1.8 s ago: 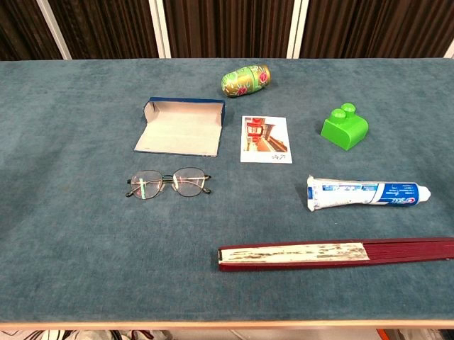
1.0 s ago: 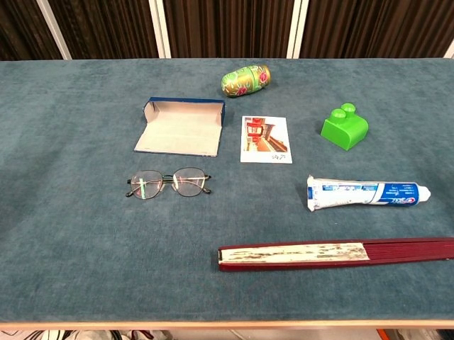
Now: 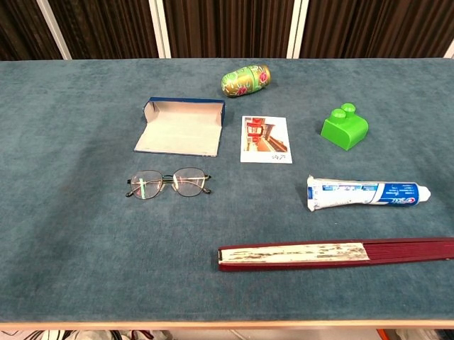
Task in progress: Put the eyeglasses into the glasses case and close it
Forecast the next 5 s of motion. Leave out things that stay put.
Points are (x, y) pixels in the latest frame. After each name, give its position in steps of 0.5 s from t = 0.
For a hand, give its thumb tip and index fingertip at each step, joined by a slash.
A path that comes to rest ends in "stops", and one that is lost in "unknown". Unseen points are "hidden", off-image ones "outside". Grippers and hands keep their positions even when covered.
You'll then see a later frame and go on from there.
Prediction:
wire-frame eyeglasses: (169, 183) (169, 183) (169, 183) (169, 183) (169, 183) (168, 183) (166, 182) (163, 180) (162, 169) (159, 140) (156, 115)
left robot hand: outside outside (123, 162)/(138, 136) (151, 172)/(160, 155) (164, 180)/(168, 168) (166, 182)/(167, 176) (164, 181)/(165, 176) (160, 180)/(163, 174) (157, 170)/(161, 164) (151, 143)/(156, 137) (149, 118)/(154, 112)

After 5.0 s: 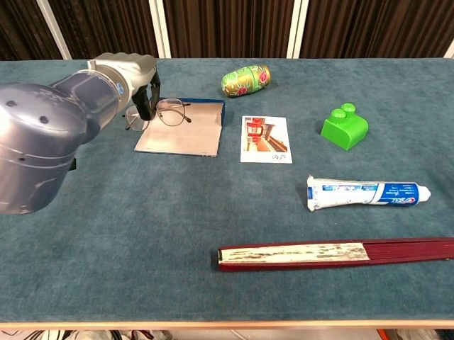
wire-frame eyeglasses: (156, 115) (169, 113) (174, 111) (177, 113) (179, 118) (181, 121) stops
left robot hand: (149, 118)/(154, 112) (163, 117)/(167, 109) (169, 115)/(173, 108) (173, 116)/(176, 109) (176, 120)/(178, 113) (178, 123)/(181, 117) (180, 126)/(183, 119) (179, 125)/(185, 118) (178, 115)/(186, 98) (163, 124)/(176, 89) (155, 144)/(170, 104)

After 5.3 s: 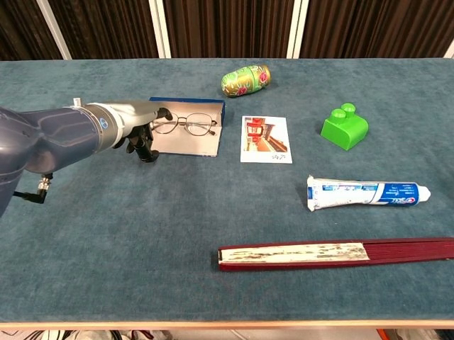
left robot hand: (156, 155)/(170, 118) (166, 155)/(180, 118) (170, 154)/(184, 118) (167, 157)/(181, 117) (166, 156)/(181, 116) (164, 154)/(179, 115) (162, 153)/(177, 115) (161, 154)/(176, 116) (162, 153)/(177, 115) (163, 149)/(178, 112) (163, 148)/(178, 110)

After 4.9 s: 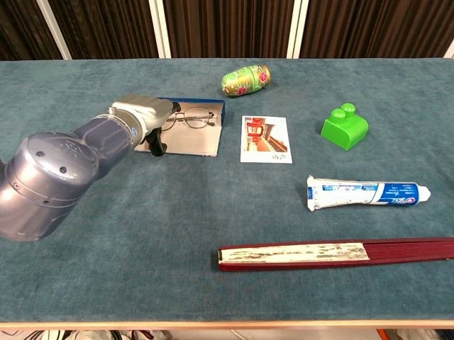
left robot hand: (164, 148)/(179, 110) (160, 150)/(176, 111) (158, 153)/(175, 114) (162, 150)/(177, 112) (164, 148)/(178, 110) (163, 144)/(177, 106) (167, 140)/(183, 100) (165, 150)/(185, 103) (157, 163)/(182, 111) (160, 163)/(185, 120) (167, 151)/(186, 121)

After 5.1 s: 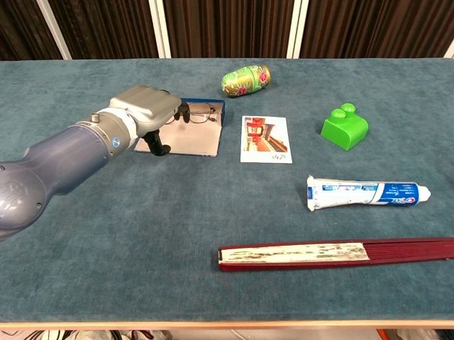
wire-frame eyeglasses: (182, 114) (182, 114) (183, 113) (185, 109) (187, 106) (187, 104) (187, 104) (187, 105) (183, 110) (173, 120) (177, 123)
blue glasses case: (182, 126) (182, 126) (182, 125) (184, 118) (186, 111) (187, 108) (187, 108) (188, 109) (183, 114) (171, 125) (174, 121)
left robot hand: (168, 149)/(187, 121) (169, 156)/(188, 123) (171, 155)/(190, 125) (170, 146)/(188, 121) (173, 131)/(188, 112) (175, 125)/(186, 110) (174, 125)/(183, 112) (171, 124)/(180, 111) (161, 128)/(170, 116) (142, 138)/(151, 127) (157, 123)/(165, 110)

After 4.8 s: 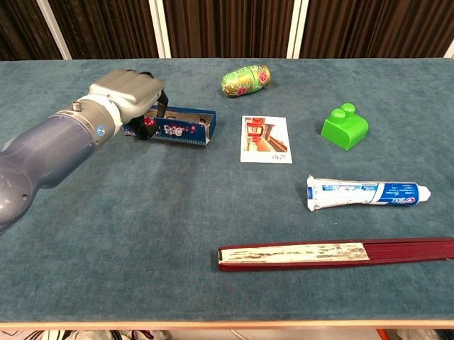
wire-frame eyeglasses: (174, 123) (181, 123) (184, 123) (188, 123) (188, 121) (187, 119) hidden hidden hidden hidden hidden
blue glasses case: (170, 125) (179, 118) (182, 117) (186, 116) (188, 114) (186, 113) (186, 117) stops
left robot hand: (151, 132)/(160, 120) (163, 113)/(172, 100) (168, 110)/(176, 97) (173, 107)/(180, 94) (174, 105)/(182, 93) (174, 106)/(183, 91) (175, 109)/(190, 84) (175, 114)/(201, 70) (173, 119)/(202, 81) (168, 129)/(197, 97) (169, 126)/(194, 102)

